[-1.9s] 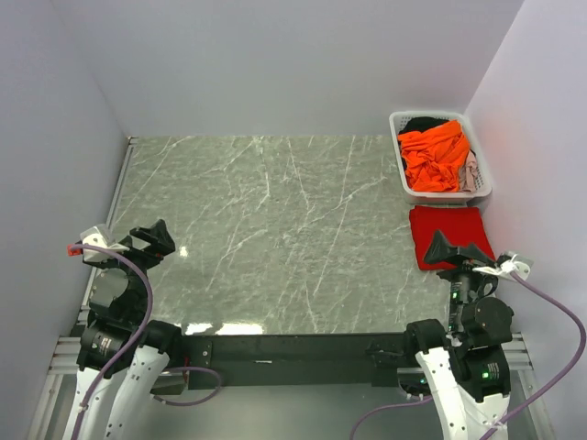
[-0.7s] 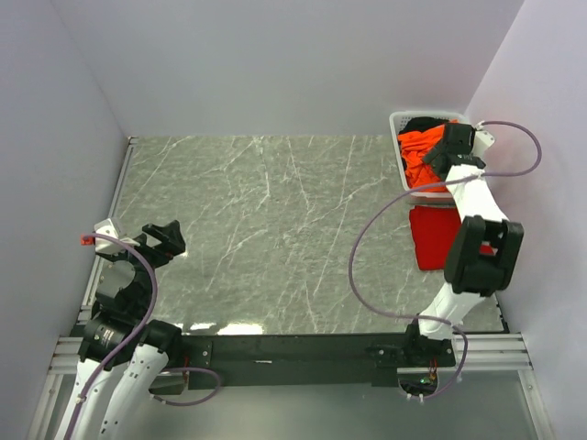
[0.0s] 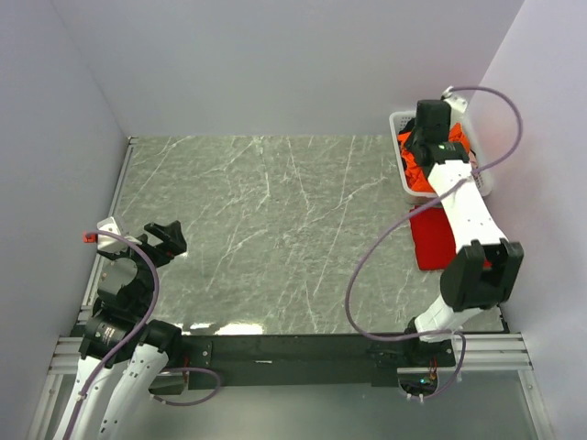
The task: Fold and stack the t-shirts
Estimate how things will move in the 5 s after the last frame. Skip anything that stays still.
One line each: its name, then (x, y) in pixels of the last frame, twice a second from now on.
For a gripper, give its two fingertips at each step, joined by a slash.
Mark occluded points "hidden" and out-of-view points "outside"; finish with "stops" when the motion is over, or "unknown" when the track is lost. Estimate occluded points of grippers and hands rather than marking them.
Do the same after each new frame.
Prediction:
orange t-shirt: (434, 157) (434, 157) (423, 150) (344, 158) (272, 204) (246, 235) (245, 231) (244, 227) (245, 225) (249, 220) (259, 210)
robot's left gripper: (147, 234)/(177, 221) (147, 235)/(177, 222) (148, 234)/(179, 221) (146, 235)/(176, 222) (161, 239)/(189, 225) (195, 271)/(215, 251) (193, 259)/(204, 242) (193, 240)/(193, 240) (148, 197)/(148, 197) (188, 162)/(188, 162) (198, 166)/(222, 155)
robot's right gripper: (420, 144)/(420, 144) (435, 168)/(456, 180) (432, 165)/(432, 165) (328, 96)/(331, 97) (303, 193)/(323, 193) (297, 235)/(311, 232) (292, 240)/(307, 237) (295, 239)/(295, 239) (298, 209)/(298, 209) (306, 206)/(306, 206) (318, 213)/(331, 214)

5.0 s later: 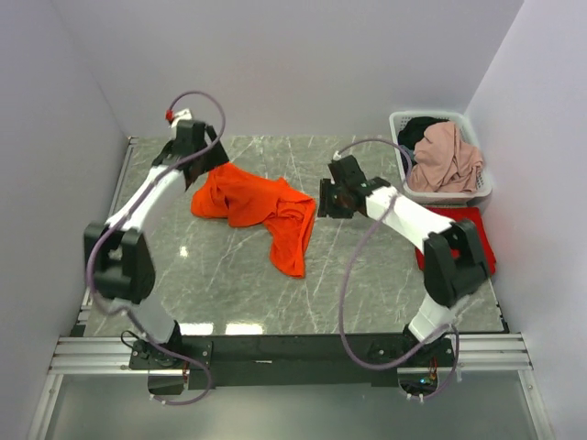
orange t-shirt: (260, 210) (262, 208) (262, 207) (262, 207) (262, 207) (262, 207) (261, 212) (260, 214) (260, 214) (248, 188) (245, 145)
robot's left gripper: (197, 169)/(222, 157) (214, 218)/(238, 213) (222, 222)/(243, 219) (234, 219)/(250, 216) (240, 226)/(249, 224) (244, 224)/(245, 224) (224, 194)/(224, 194) (213, 199)/(213, 199) (203, 192)/(203, 192) (164, 135)/(164, 135) (89, 64)/(89, 64)
robot's right gripper: (319, 215)/(331, 216) (317, 240)/(329, 239) (317, 238)/(328, 236) (317, 238)/(328, 236) (317, 239)/(329, 237) (318, 242)/(329, 240) (305, 269)/(317, 269) (290, 271)/(301, 274) (296, 272)/(298, 272) (328, 203)/(328, 203) (410, 116)/(410, 116)

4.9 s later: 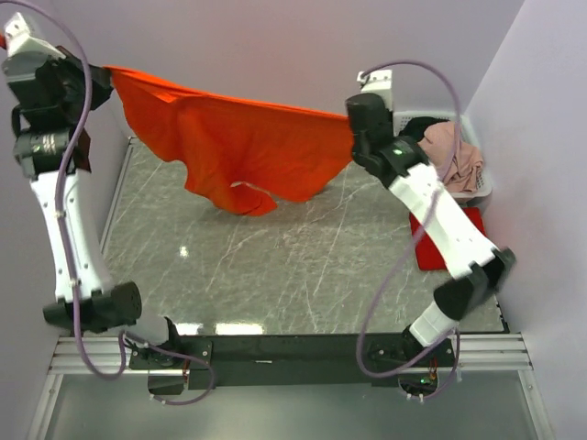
orange t-shirt: (235, 139) (271, 159) (251, 262) (269, 282) (272, 262) (273, 250) (274, 254) (276, 260) stops
robot's left gripper: (105, 70)/(105, 70) (17, 95)/(17, 95) (124, 112)/(124, 112) (190, 193)/(190, 193) (200, 164)/(200, 164) (194, 167)/(194, 167) (192, 193)/(192, 193) (192, 218)/(192, 218) (202, 255)/(202, 255) (182, 251)/(195, 230) (174, 232)/(189, 216)
robot's right gripper: (386, 128)/(386, 128) (515, 130)/(515, 130) (404, 160)/(404, 160) (364, 205)/(364, 205) (364, 174)/(364, 174) (366, 177)/(366, 177) (369, 184)/(369, 184) (374, 198)/(374, 198) (372, 215)/(374, 214) (359, 215)/(376, 215) (365, 202)/(378, 207)

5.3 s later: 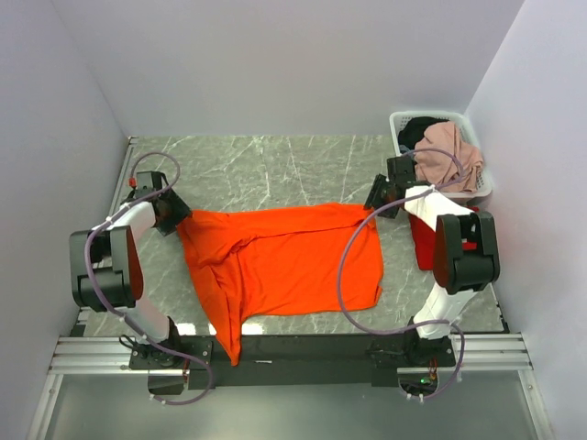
robot's left gripper: (177, 228)/(190, 216) (181, 226)/(182, 224) (179, 224)/(180, 224) (181, 219)/(182, 219) (180, 218)/(186, 214) (184, 219)/(191, 212) (193, 222)/(193, 222) (187, 218)/(187, 218) (183, 222)/(193, 214) (180, 208)/(193, 198) (186, 211)/(194, 205)
robot's right gripper: (366, 208)/(378, 213) (365, 207)/(376, 212) (371, 211)/(372, 212) (378, 205)/(378, 205) (381, 202)/(381, 202) (381, 202)/(381, 202) (381, 203)/(381, 203) (381, 199)/(381, 199) (377, 197)/(384, 198) (364, 188)/(372, 191) (357, 202)/(363, 205)

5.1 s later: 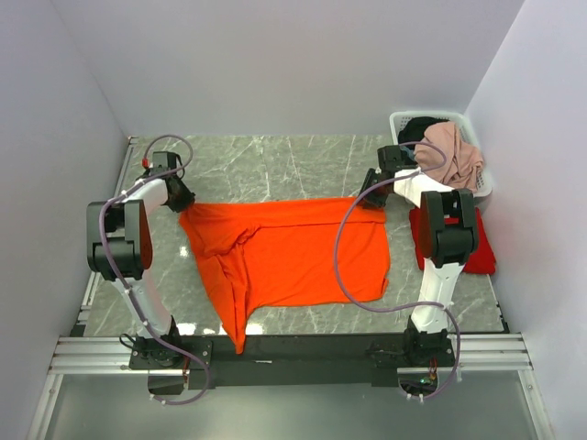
orange t-shirt: (283, 256) (279, 254) (278, 254) (277, 252) (275, 244) (272, 238) stops
robot's left gripper: (188, 207)/(191, 204) (179, 207)/(186, 202) (160, 192)/(181, 175) (199, 225)/(216, 214) (193, 207)/(211, 195) (191, 191)/(216, 182) (230, 223)/(240, 225) (229, 227)/(235, 230) (229, 222)/(235, 225) (231, 224)/(233, 224) (236, 221)/(236, 221)
robot's right gripper: (357, 203)/(363, 206) (357, 203)/(363, 206) (358, 202)/(363, 205) (346, 208)/(351, 210) (341, 189)/(346, 192) (347, 185)/(355, 188) (346, 227)/(355, 229) (349, 232)/(357, 233) stops

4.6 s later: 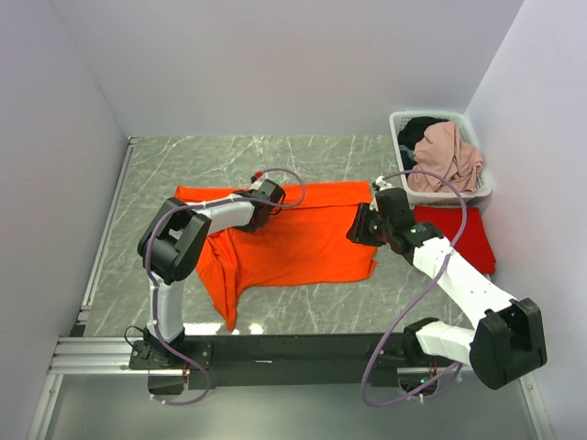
robot's left gripper: (232, 224)/(232, 224) (239, 217)/(239, 217) (251, 227)/(260, 228) (193, 233)/(216, 222) (196, 239)/(218, 226) (201, 237)/(219, 226) (206, 235)/(216, 229) (208, 230)/(209, 229) (205, 239)/(205, 239) (209, 237)/(209, 237) (210, 226)/(210, 226)
robot's right gripper: (347, 235)/(356, 236) (348, 236)/(356, 237) (335, 235)/(343, 236) (272, 229)/(279, 231) (247, 227)/(253, 230) (243, 225)/(247, 227) (244, 226)/(244, 226) (247, 228)/(247, 228) (246, 225)/(246, 225) (243, 227)/(249, 229) (239, 223)/(245, 225)

